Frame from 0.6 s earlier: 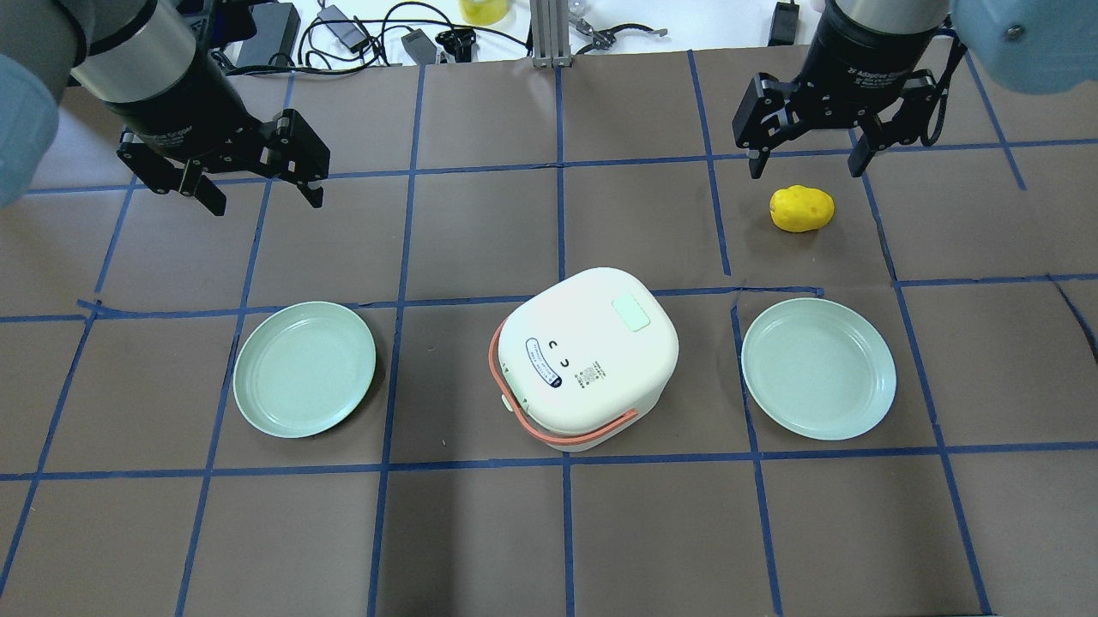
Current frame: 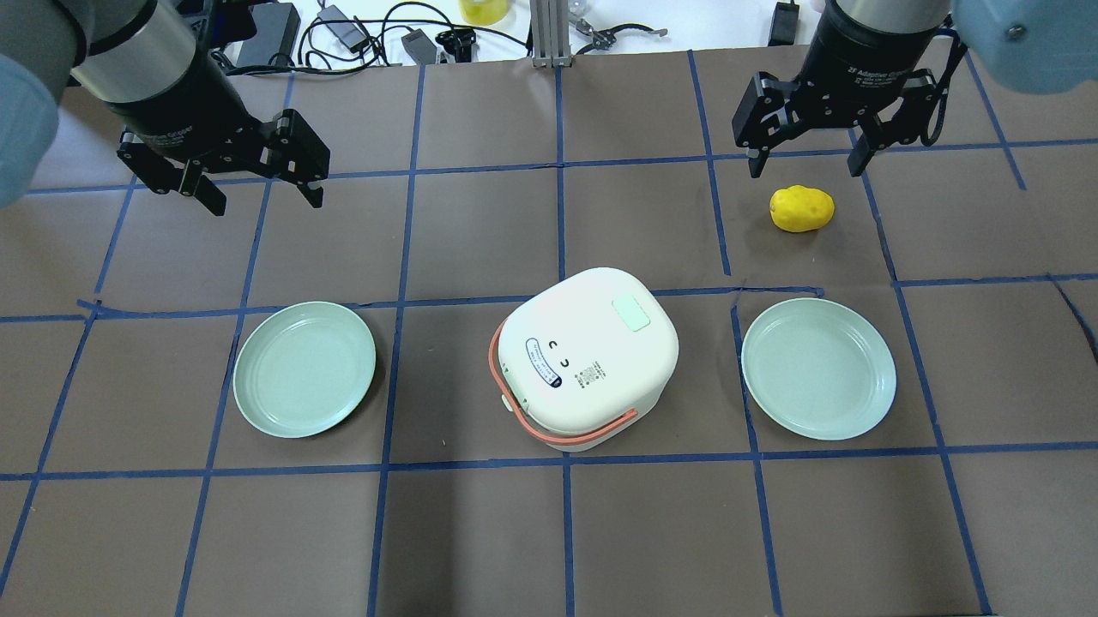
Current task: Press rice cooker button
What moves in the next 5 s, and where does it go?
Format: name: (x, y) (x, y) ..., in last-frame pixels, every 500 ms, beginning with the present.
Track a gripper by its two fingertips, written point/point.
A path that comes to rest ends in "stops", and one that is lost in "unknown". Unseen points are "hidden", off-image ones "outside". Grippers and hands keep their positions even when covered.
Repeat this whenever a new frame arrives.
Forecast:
robot's right gripper: (759, 169)/(851, 168) (760, 163)/(851, 162) (763, 159)/(855, 159) (768, 153)/(859, 152) (761, 157)/(822, 158) (733, 189)/(733, 189) (668, 240)/(668, 240) (642, 282)/(642, 282) (641, 300)/(641, 300) stops

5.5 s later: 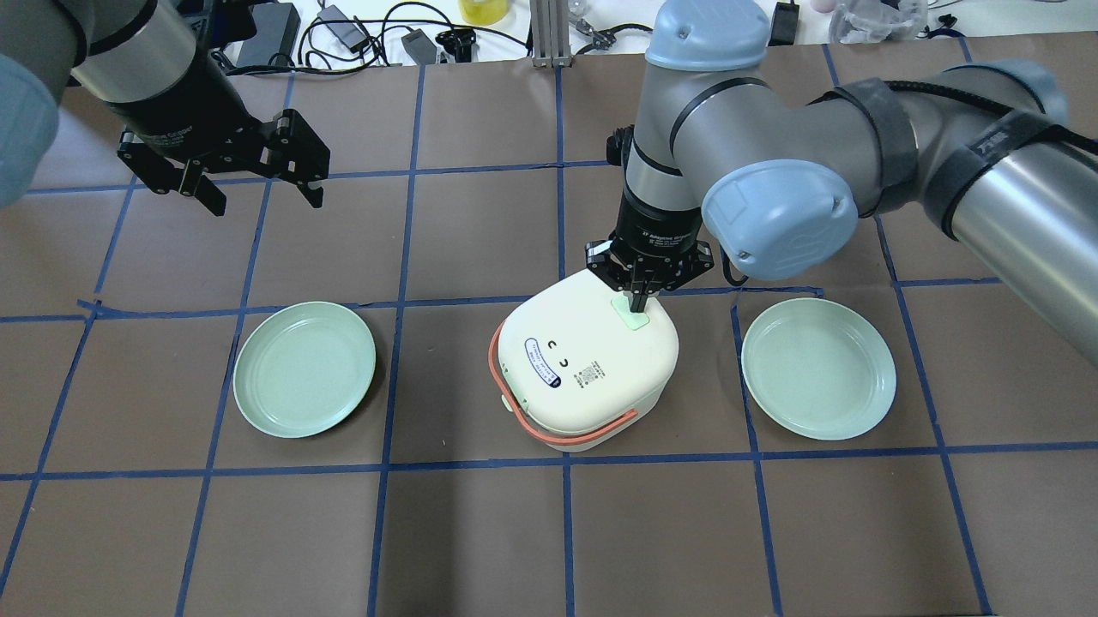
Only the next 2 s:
robot's right gripper: (640, 306)/(640, 306) (617, 227)/(654, 229) (650, 144)/(739, 153) (745, 117)/(835, 133) (785, 130)/(879, 143)

